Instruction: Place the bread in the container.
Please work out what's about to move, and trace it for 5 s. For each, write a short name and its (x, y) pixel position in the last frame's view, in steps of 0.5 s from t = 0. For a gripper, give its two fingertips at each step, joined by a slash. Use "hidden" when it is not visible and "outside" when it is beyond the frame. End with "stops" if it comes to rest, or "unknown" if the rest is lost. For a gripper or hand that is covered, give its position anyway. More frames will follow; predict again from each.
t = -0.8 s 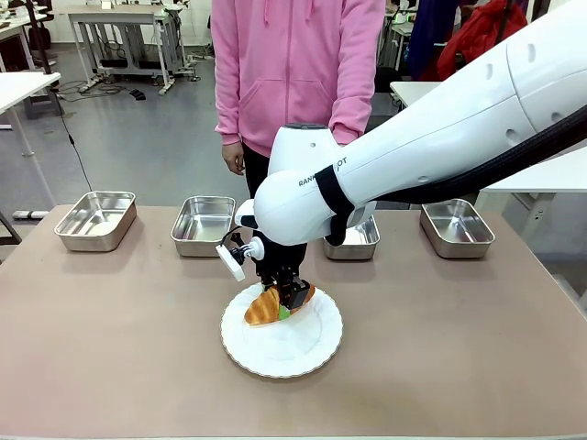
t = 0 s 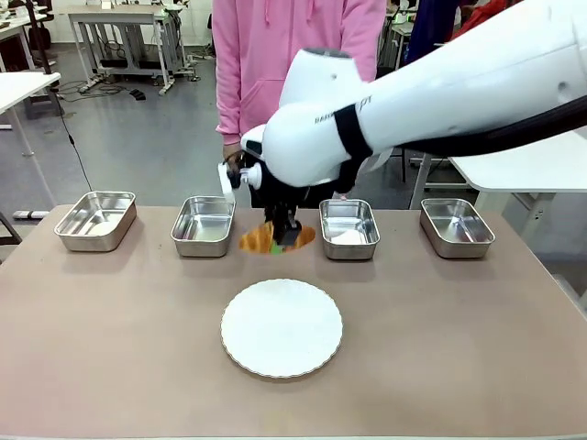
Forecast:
golden croissant bread: (277, 237) (321, 194) (325, 194) (337, 198) (344, 208) (351, 217) (353, 223) (347, 231) stops
robot's right gripper: (270, 231)/(275, 250) (325, 191)/(313, 205) (328, 192)/(314, 205) (342, 196)/(322, 202) (363, 207)/(341, 212) (363, 216)/(341, 220) (365, 213)/(335, 219) (368, 205)/(333, 212) (368, 206)/(333, 213) (368, 206)/(333, 213) (375, 188)/(338, 194)

